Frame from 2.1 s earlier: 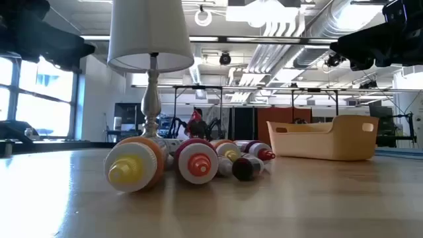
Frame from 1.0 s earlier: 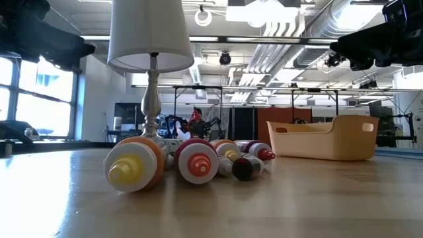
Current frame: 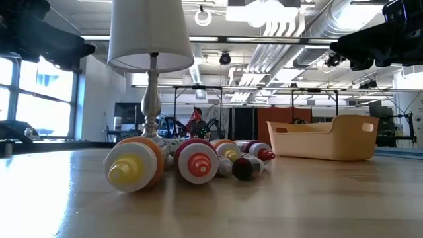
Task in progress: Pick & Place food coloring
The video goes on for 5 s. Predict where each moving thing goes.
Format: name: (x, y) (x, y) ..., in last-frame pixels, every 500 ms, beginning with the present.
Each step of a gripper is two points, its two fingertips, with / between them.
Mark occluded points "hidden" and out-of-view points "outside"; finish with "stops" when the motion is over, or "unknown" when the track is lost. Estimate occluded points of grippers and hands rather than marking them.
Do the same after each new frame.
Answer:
robot's left gripper: (94, 50)/(83, 43) (94, 50)/(83, 43) (94, 50)/(83, 43) (94, 50)/(83, 43) (94, 50)/(83, 43) (94, 50)/(83, 43) (94, 50)/(83, 43) (94, 50)/(83, 43) (94, 50)/(83, 43) (95, 42)/(84, 33) (100, 42)/(94, 34)

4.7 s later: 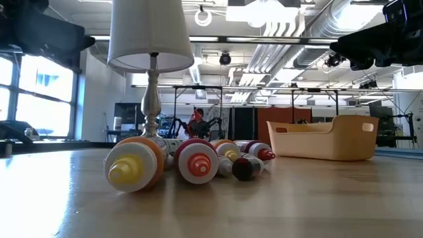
robot's left gripper: (95, 40)/(85, 31) (102, 48)/(99, 42) (102, 58)/(100, 52) (101, 58)/(102, 53) (102, 50)/(103, 45) (100, 52)/(102, 47) (100, 52)/(102, 49) stops
robot's right gripper: (337, 42)/(330, 45) (342, 31)/(333, 36) (346, 4)/(338, 12) outside (325, 5)/(319, 16) (250, 29)/(250, 37) (217, 44)/(220, 54) (252, 109)/(265, 120) (269, 131)/(280, 138) (266, 132)/(276, 138) (264, 132)/(274, 138)

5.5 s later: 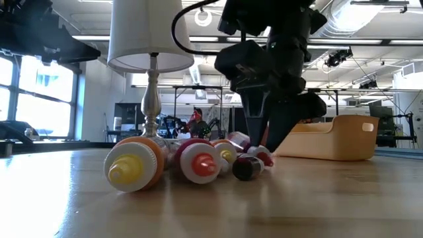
red food coloring squeeze bottle: (249, 147) (251, 144) (253, 141) (266, 117) (302, 87) (318, 86) (315, 93) (281, 78) (229, 52) (174, 46) (165, 62)
yellow food coloring squeeze bottle: (222, 152) (226, 152) (231, 153) stops
small brown bottle with white cap: (220, 165) (234, 164) (247, 162) (255, 161) stops
robot's left gripper: (99, 54)/(102, 52) (99, 61)/(102, 58) (99, 61)/(102, 57) (99, 58)/(102, 54) (99, 55)/(102, 50) (102, 35)/(102, 27) (102, 34)/(102, 26) (102, 36)/(102, 29) (99, 17)/(93, 8) (99, 17)/(92, 6) (116, 18)/(113, 8)
robot's right gripper: (257, 144)/(269, 149) (260, 151)/(269, 155) (262, 152)/(269, 154) (282, 110)/(287, 114) (317, 73)/(322, 75) (343, 84)/(347, 85) (325, 85)/(334, 87) (291, 80)/(299, 85) (236, 43)/(239, 54) (183, 45)/(185, 62) (184, 55)/(186, 71)

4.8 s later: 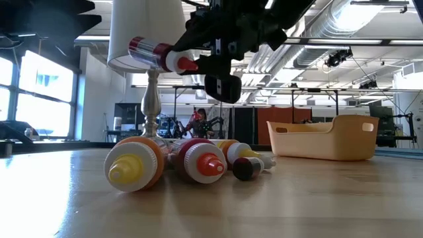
red food coloring squeeze bottle: (161, 56) (171, 72) (178, 86) (177, 87) (176, 89) (186, 103) (204, 126) (221, 149) (220, 148) (221, 148) (223, 136)
yellow food coloring squeeze bottle: (233, 153) (233, 153) (233, 153) (233, 153) (233, 153) (243, 153) (259, 152) (274, 152) stops
small brown bottle with white cap: (254, 161) (254, 161) (254, 161) (254, 161) (254, 161) (259, 162) (267, 163) (274, 165) stops
robot's left gripper: (103, 16)/(97, 4) (150, 26)/(153, 21) (167, 55)/(169, 48) (164, 68)/(168, 64) (161, 77)/(164, 73) stops
robot's right gripper: (179, 46)/(181, 63) (188, 69)/(189, 83) (197, 87)/(198, 97) (193, 81)/(193, 91) (194, 70)/(195, 80) (206, 87)/(207, 93) (224, 99)/(224, 105) (236, 111)/(230, 114) (234, 137)/(223, 137) (243, 150)/(232, 150) (244, 158)/(233, 156)

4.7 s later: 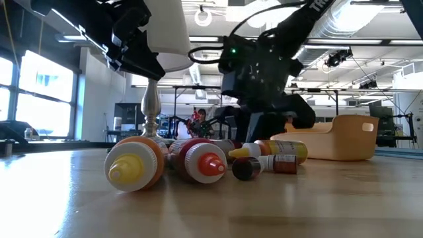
red food coloring squeeze bottle: (223, 149) (222, 126) (221, 103) (251, 112) (280, 121) (303, 129) (300, 130) stops
robot's right gripper: (245, 159)/(234, 157) (241, 149)/(231, 148) (246, 104)/(238, 102) (306, 91)/(297, 87) (313, 103)/(303, 102) (311, 113)/(301, 113) (309, 114)/(298, 113) (304, 96)/(293, 93) (295, 77)/(289, 70) (248, 33)/(245, 39) (252, 111)/(245, 113)

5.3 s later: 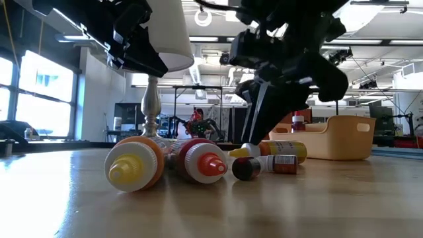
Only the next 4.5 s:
yellow food coloring squeeze bottle: (272, 152) (277, 149) (288, 149) (308, 152) (312, 153) (313, 153) (298, 131) (283, 89) (307, 91) (315, 109)
robot's right gripper: (252, 139)/(245, 137) (255, 155)/(248, 153) (273, 167)/(264, 165) (289, 169)/(277, 167) (296, 166)/(279, 163) (302, 166)/(287, 163) (269, 136)/(261, 134) (276, 88)/(274, 84) (290, 77)/(294, 78) (300, 98)/(305, 97)

